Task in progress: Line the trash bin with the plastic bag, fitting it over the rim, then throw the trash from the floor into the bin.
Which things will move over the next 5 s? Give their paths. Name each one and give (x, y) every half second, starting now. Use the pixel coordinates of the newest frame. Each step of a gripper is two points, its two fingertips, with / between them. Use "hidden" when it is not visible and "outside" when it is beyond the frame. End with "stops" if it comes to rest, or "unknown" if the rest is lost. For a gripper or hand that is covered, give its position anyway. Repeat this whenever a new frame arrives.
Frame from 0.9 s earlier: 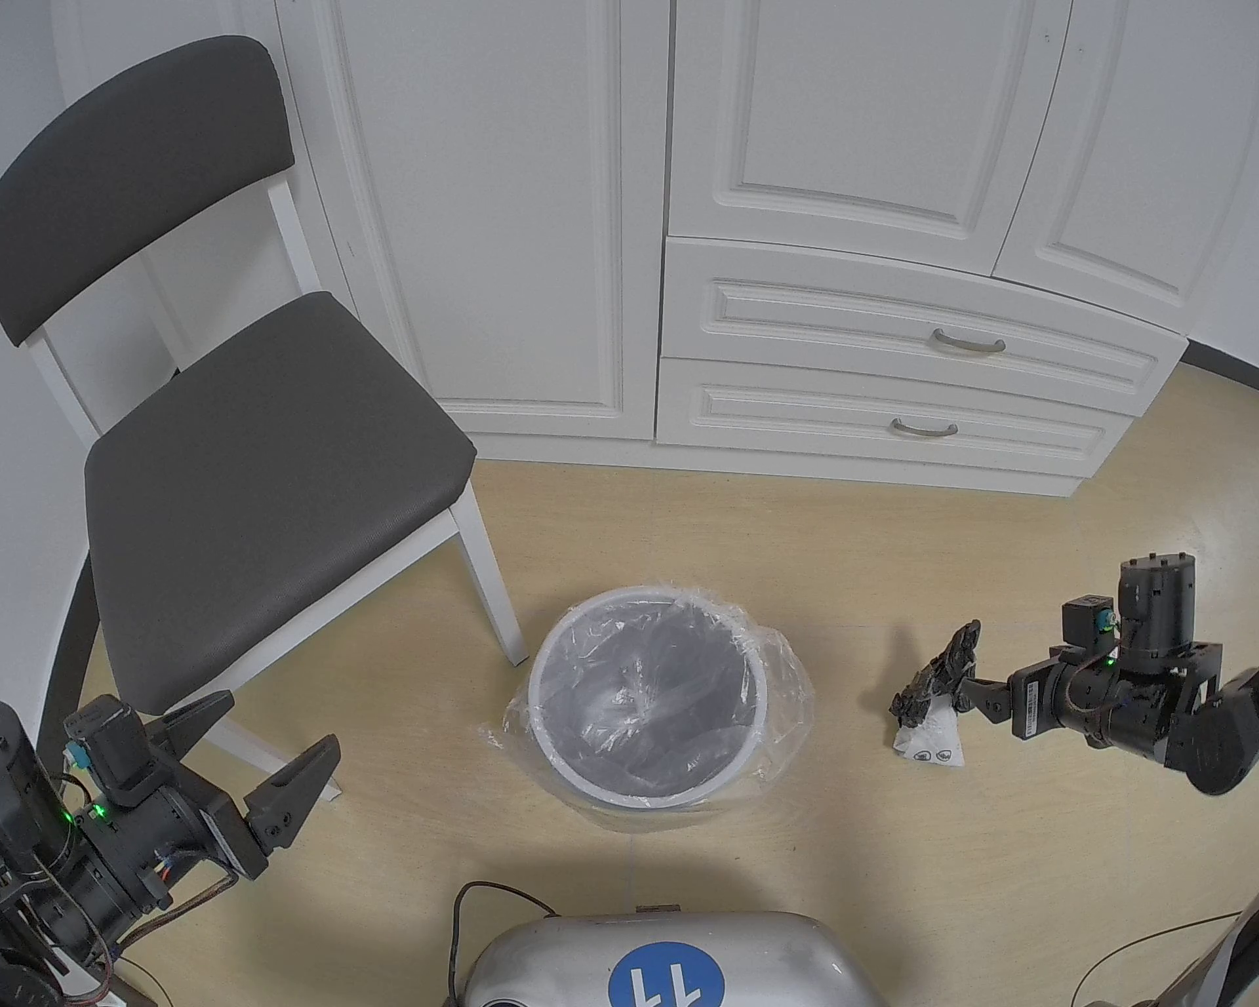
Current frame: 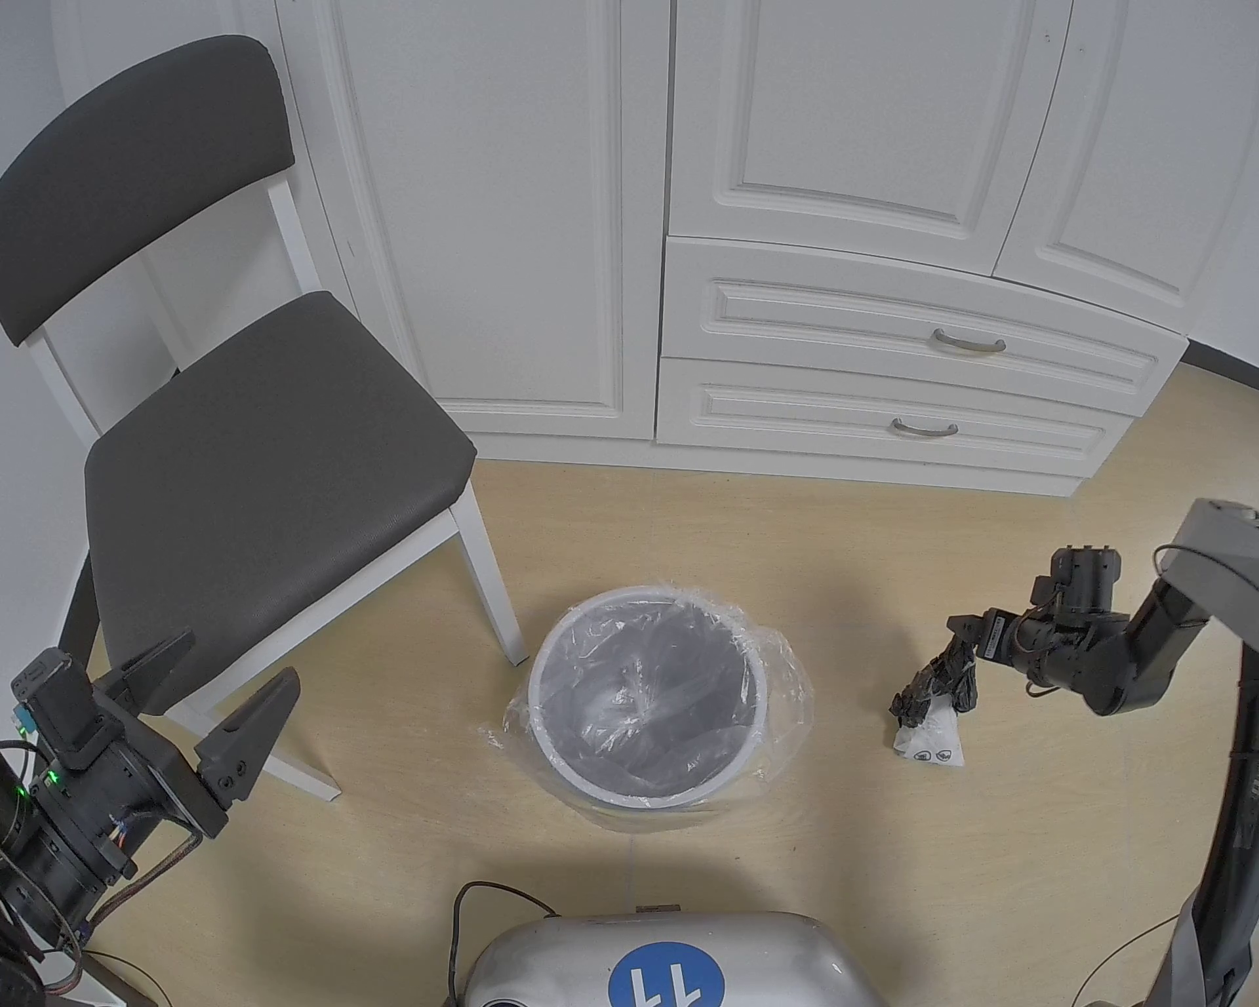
crumpled black plastic bag: (938, 675) (938, 675) (938, 675) (924, 682) (922, 682) (926, 682) (959, 660) (940, 581) (820, 555) (697, 623) (653, 645)
white printed tissue: (931, 732) (931, 732) (931, 732) (919, 741) (912, 746) (916, 748) (962, 723) (939, 646) (797, 621) (670, 687) (632, 706)
robot's left gripper: (191, 638)/(291, 676) (161, 597)/(260, 632) (149, 580)/(247, 608) (150, 580)/(248, 609) (154, 585)/(254, 614) (156, 587)/(256, 617) (156, 585)/(257, 616) (147, 572)/(249, 604) (96, 538)/(200, 564) (42, 521)/(143, 537) (41, 519)/(141, 536)
robot's right gripper: (954, 623)/(1016, 640) (934, 658)/(989, 685) (911, 641)/(964, 672) (904, 659)/(957, 689) (905, 666)/(956, 695) (935, 681)/(938, 682) (977, 670)/(981, 670) (959, 565)/(964, 564) (822, 517)/(828, 516) (677, 635)/(682, 635) (667, 636)/(672, 637)

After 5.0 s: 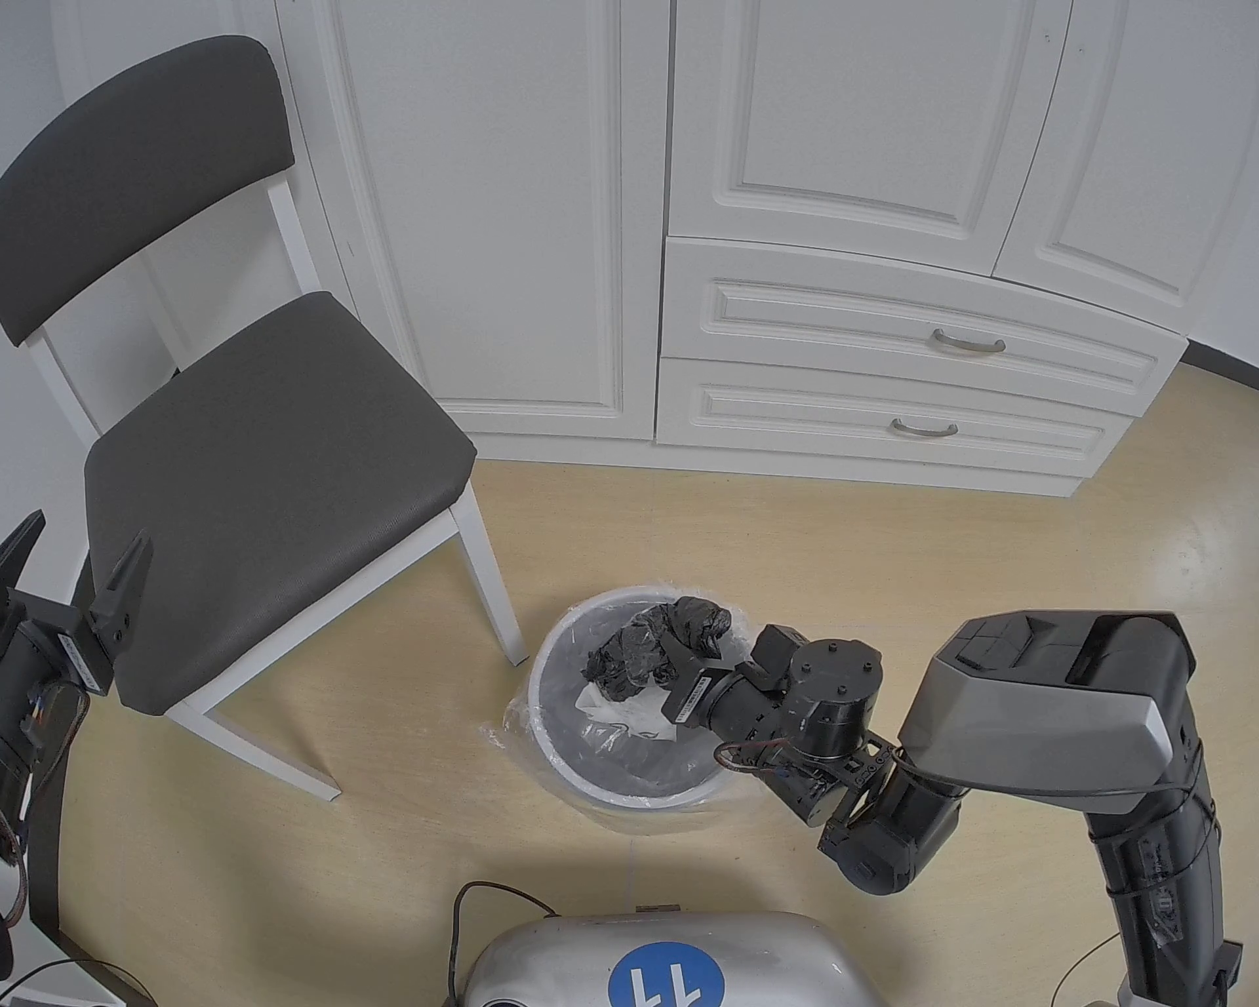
crumpled black plastic bag: (653, 645) (681, 671) (689, 681) (666, 696) (643, 712) (620, 728) stops
white printed tissue: (632, 706) (647, 716) (645, 728) (645, 733) (644, 738) stops
robot's left gripper: (41, 519)/(141, 536) (42, 520)/(143, 536) (43, 521)/(144, 538) (44, 523)/(145, 540) (58, 537)/(161, 561) (58, 532)/(159, 553) (7, 515)/(99, 535) outside outside/(22, 805) (53, 843)/(143, 889) (59, 847)/(150, 894)
robot's right gripper: (667, 636)/(672, 637) (689, 661)/(694, 662) (692, 669)/(703, 671) (658, 653)/(731, 662) (751, 596)/(844, 567) (1017, 611)/(1097, 599) (1154, 637)/(1225, 632) outside (1236, 792)/outside (1206, 822)/(1257, 803) (1195, 834)/outside

